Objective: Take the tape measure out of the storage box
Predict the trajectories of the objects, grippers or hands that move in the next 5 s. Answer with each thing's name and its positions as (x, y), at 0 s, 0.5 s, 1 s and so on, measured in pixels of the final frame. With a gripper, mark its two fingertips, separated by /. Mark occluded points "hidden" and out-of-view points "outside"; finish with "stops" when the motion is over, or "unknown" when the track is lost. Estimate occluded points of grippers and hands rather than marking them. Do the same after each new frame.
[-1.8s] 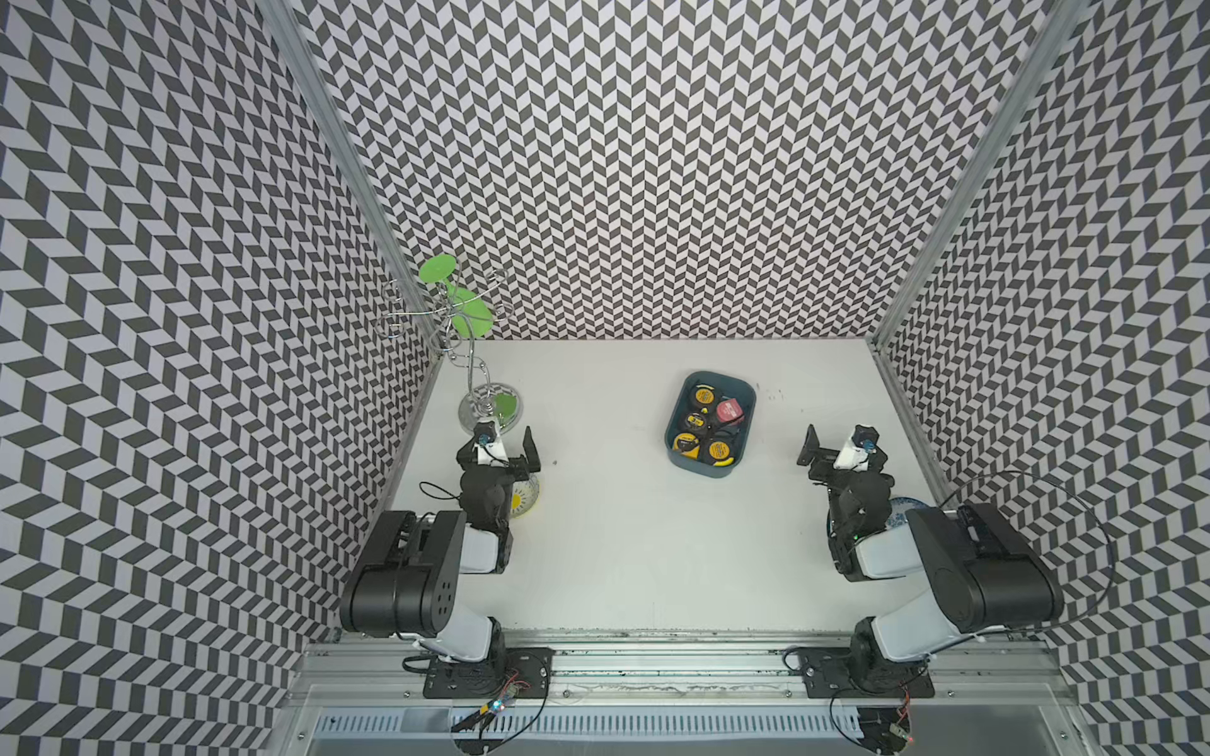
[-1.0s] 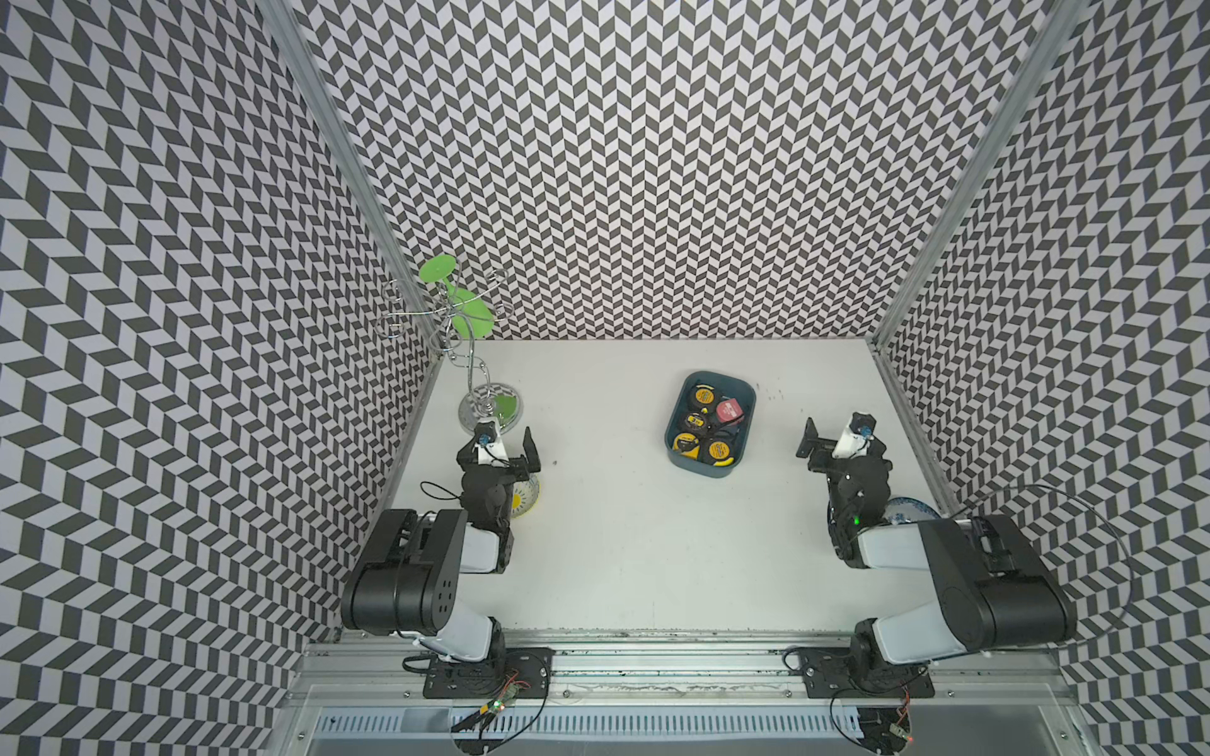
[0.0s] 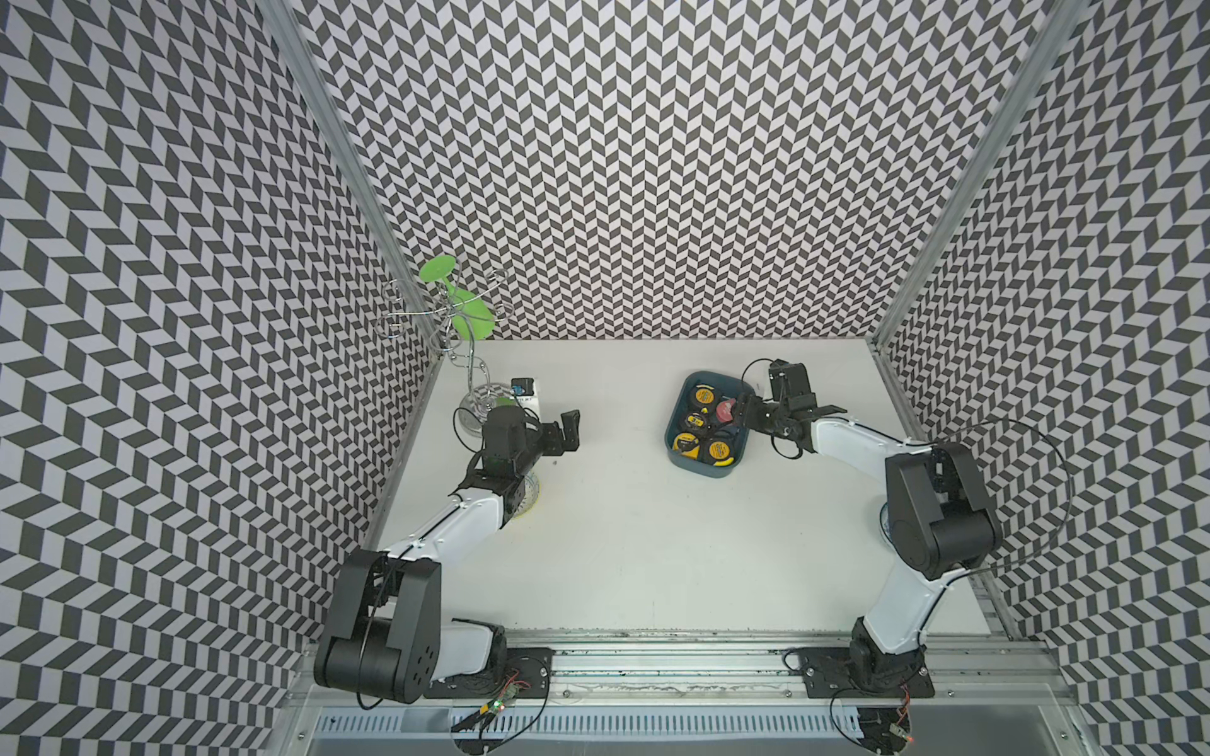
dark teal storage box: (711, 423) (705, 427) (700, 430) (681, 444) (652, 467) (628, 492) stops
small black tape measure: (696, 421) (690, 425) (685, 428) (665, 444) (635, 470) (612, 497) stops
round black and yellow tape measure: (703, 397) (696, 400) (689, 403) (666, 417) (633, 441) (607, 465) (606, 466) (605, 467) hidden hidden hidden
pink tape measure: (728, 410) (722, 412) (715, 413) (693, 425) (661, 446) (637, 467) (637, 468) (637, 469) hidden hidden (637, 469)
yellow tape measure: (686, 446) (682, 450) (677, 454) (660, 471) (634, 499) (613, 529) stops
yellow and black tape measure: (720, 452) (716, 454) (712, 456) (695, 471) (670, 496) (650, 520) stops
robot's left gripper: (536, 414)/(579, 414) (554, 413)/(595, 414) (557, 414)/(597, 415) (554, 418)/(595, 419) (550, 429)/(592, 429) (549, 434)/(591, 434) (558, 439)/(601, 437) (590, 452)/(635, 448) (606, 481)/(654, 482) (596, 491)/(644, 496) (592, 495)/(636, 499)
robot's right gripper: (732, 408)/(761, 417) (731, 421)/(747, 425) (730, 430)/(739, 432) (711, 439)/(718, 440) (677, 467)/(684, 467) (655, 488)/(662, 488) (645, 482)/(671, 480) (664, 462)/(708, 463) (710, 462)/(753, 470) stops

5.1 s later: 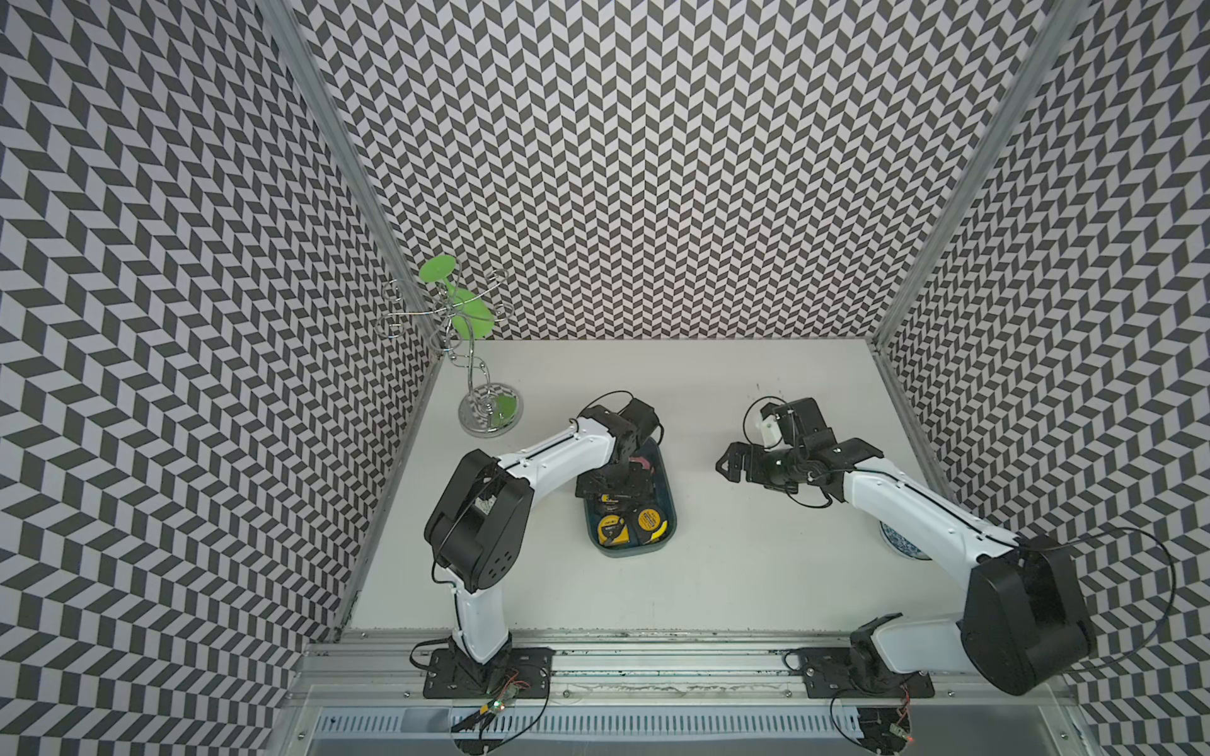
small black tape measure: (611, 499) (610, 501) (609, 503) (609, 496) (612, 474) (644, 426) (692, 404) (717, 403) (721, 409) (724, 415) (738, 427)
robot's left gripper: (592, 496)/(636, 500) (591, 496)/(630, 498) (588, 504)/(623, 505) (591, 496)/(622, 496) (598, 465)/(631, 462) (629, 425)/(661, 412) (677, 411)/(706, 392) (707, 411)/(734, 391) (715, 419)/(741, 399) (713, 425)/(739, 404) (648, 419)/(690, 394)
robot's right gripper: (717, 466)/(757, 476) (721, 472)/(761, 482) (721, 470)/(761, 481) (722, 472)/(762, 483) (720, 470)/(759, 481) (720, 451)/(752, 457) (716, 432)/(745, 429) (713, 418)/(739, 416) (718, 413)/(734, 412) (721, 412)/(732, 411) (739, 416)/(750, 419)

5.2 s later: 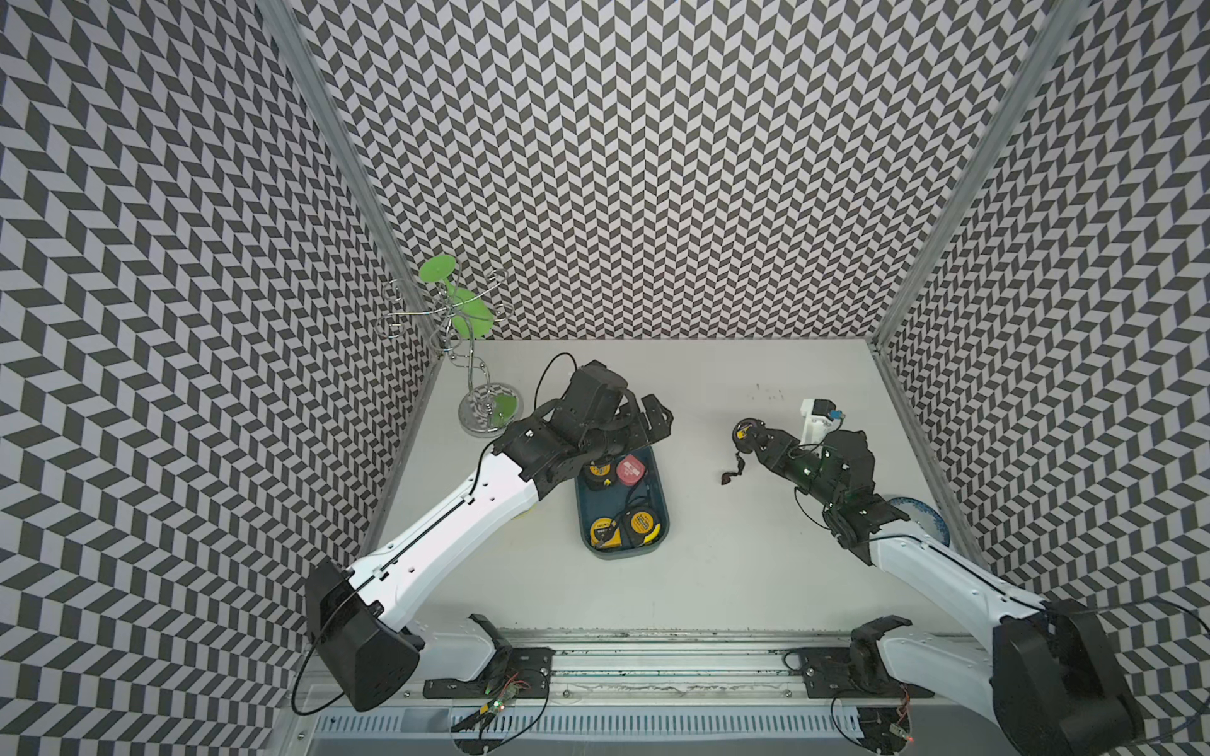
small black tape measure: (749, 435) (756, 471) (756, 488) (761, 495) stops
robot's left gripper: (626, 437)/(671, 416) (607, 454)/(653, 436) (603, 456)/(650, 439) (601, 468)/(648, 453) (595, 476)/(644, 463) (591, 472)/(639, 466) (578, 466)/(625, 464) (580, 461)/(625, 460) (583, 464)/(625, 462) (584, 467)/(622, 466) (581, 469)/(616, 467)
robot's right gripper: (748, 429)/(758, 435) (757, 463)/(764, 473) (757, 478)/(765, 489) (757, 479)/(777, 502) (760, 482)/(787, 509) stops

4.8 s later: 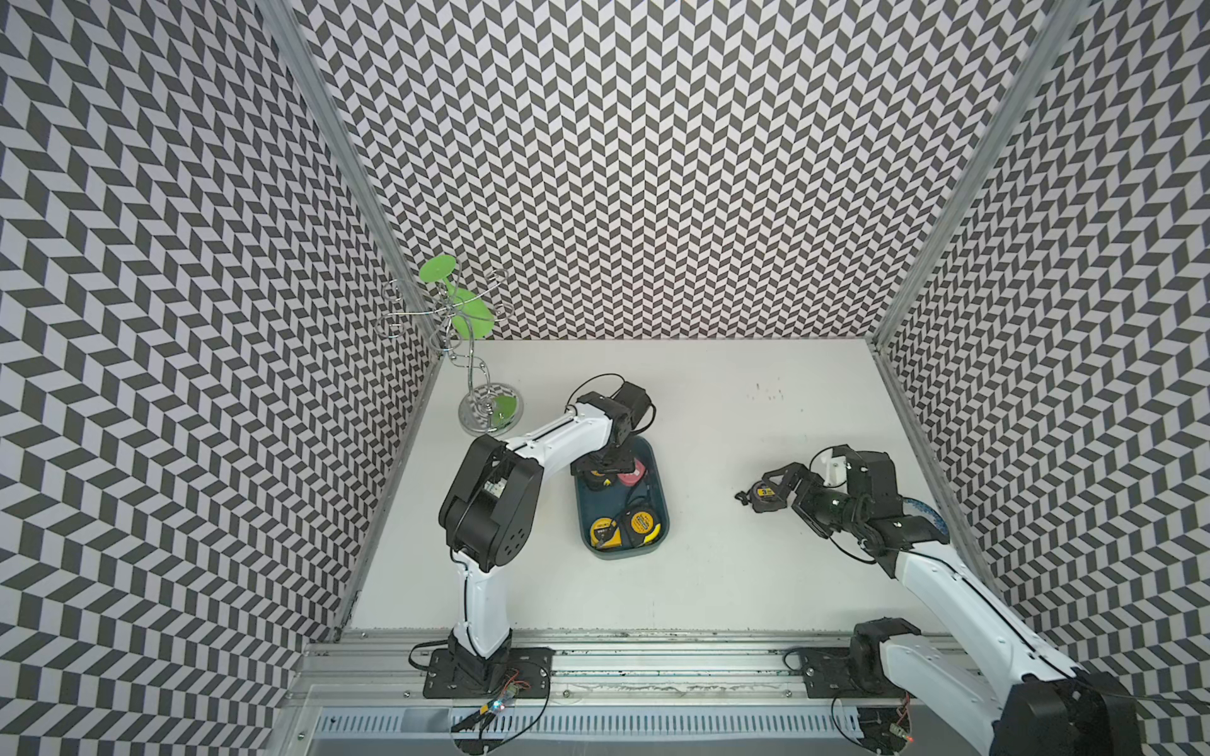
round black and yellow tape measure: (599, 469) (599, 469) (599, 469) (599, 466) (607, 450) (625, 422) (648, 406) (672, 403) (691, 406) (697, 406) (706, 416)
robot's left gripper: (580, 469)/(616, 467) (582, 468)/(615, 466) (584, 469)/(615, 467) (582, 466)/(614, 464) (588, 449)/(621, 445) (604, 420)/(639, 413) (625, 404)/(659, 390) (653, 404)/(685, 386) (671, 405)/(701, 385) (676, 405)/(706, 385) (641, 427)/(688, 405)
robot's right gripper: (764, 476)/(792, 505) (764, 476)/(792, 505) (764, 475)/(792, 503) (763, 473)/(790, 502) (762, 472)/(788, 500) (756, 453)/(781, 477) (712, 433)/(739, 441) (684, 417)/(711, 419) (683, 405)/(702, 406) (689, 401)/(698, 401) (706, 415)/(715, 419)

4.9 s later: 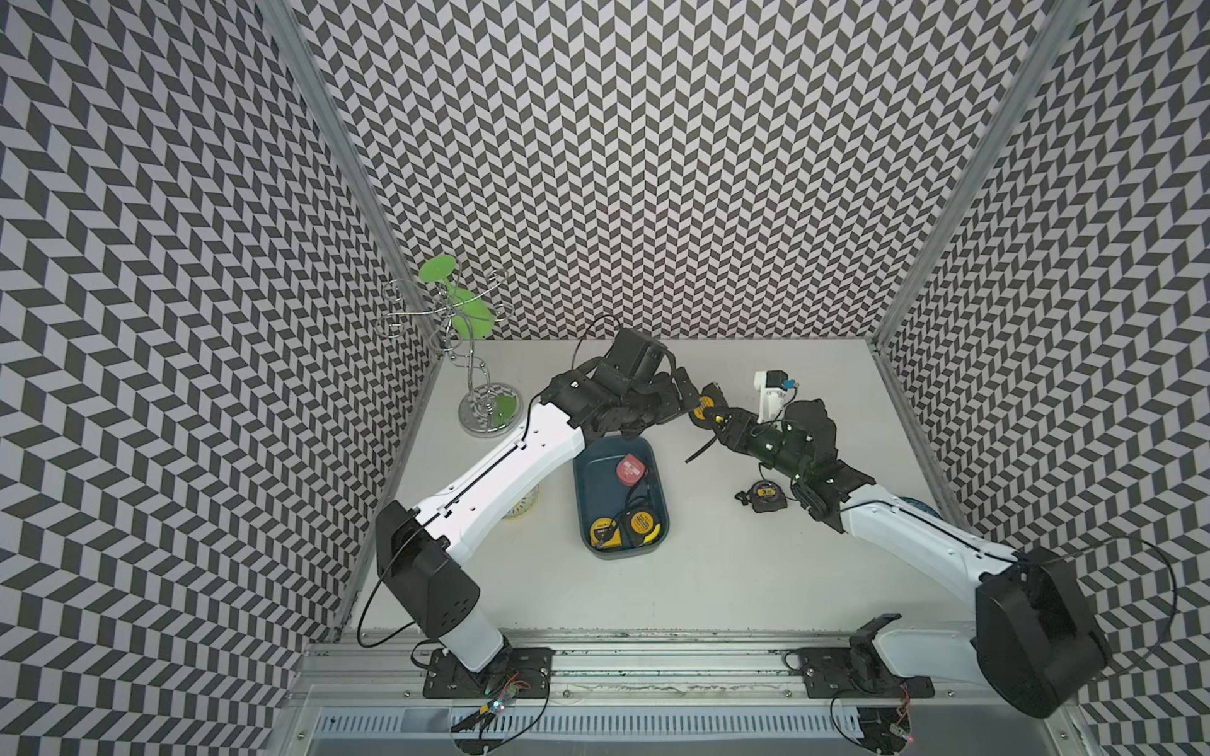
round black and yellow tape measure: (707, 408) (701, 448) (703, 455) stops
robot's left gripper: (652, 417)/(698, 394) (622, 448)/(669, 428) (612, 452)/(660, 434) (602, 456)/(651, 444) (579, 473)/(627, 469) (579, 466)/(625, 466) (590, 466)/(634, 471) (603, 471)/(647, 479) (602, 475)/(645, 484) (609, 465)/(646, 476) (615, 457)/(648, 469)
robot's right gripper: (705, 410)/(714, 413) (699, 446)/(708, 453) (700, 453)/(710, 462) (700, 451)/(721, 469) (705, 437)/(733, 455) (715, 424)/(744, 442) stops

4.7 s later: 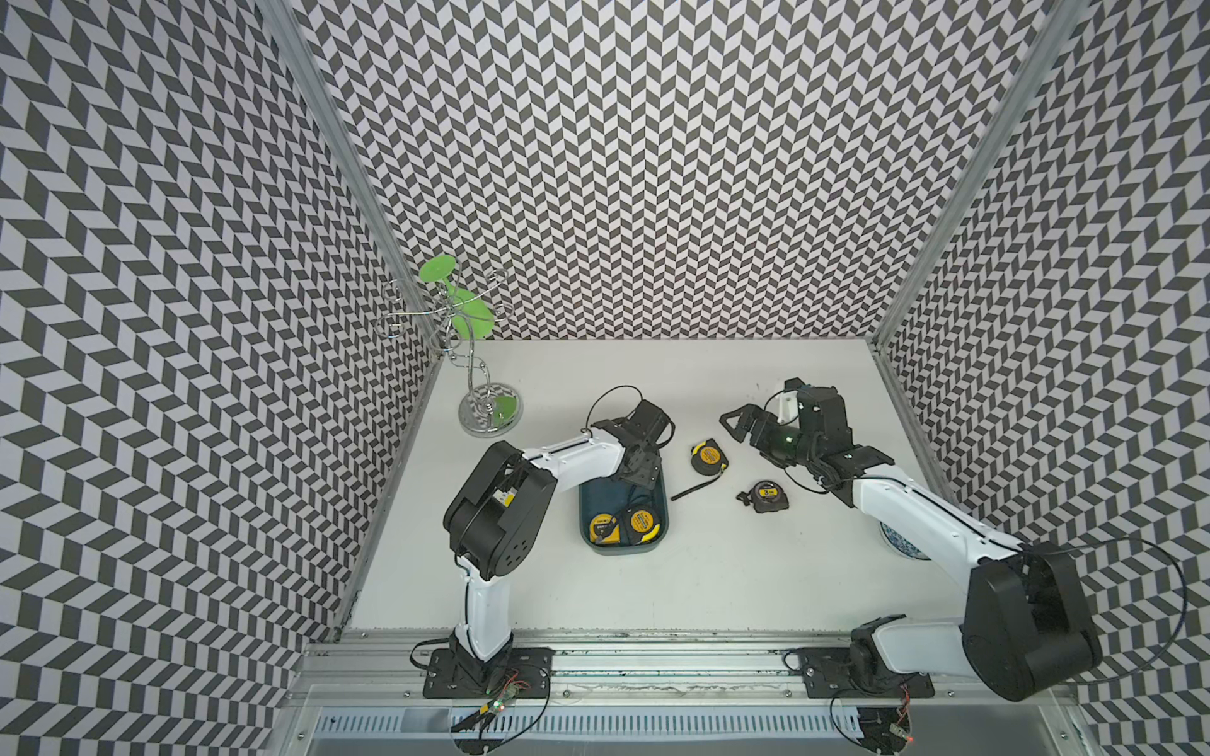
yellow and black tape measure: (641, 524) (641, 523) (641, 522) (640, 515) (640, 504) stops
robot's left gripper: (609, 461)/(646, 474) (620, 456)/(646, 466) (617, 458)/(642, 467) (604, 450)/(632, 458) (607, 429)/(636, 435) (597, 472)/(625, 476) (589, 471)/(633, 472) (586, 466)/(631, 464) (589, 468)/(627, 466) (591, 480)/(625, 478) (597, 477)/(623, 474)

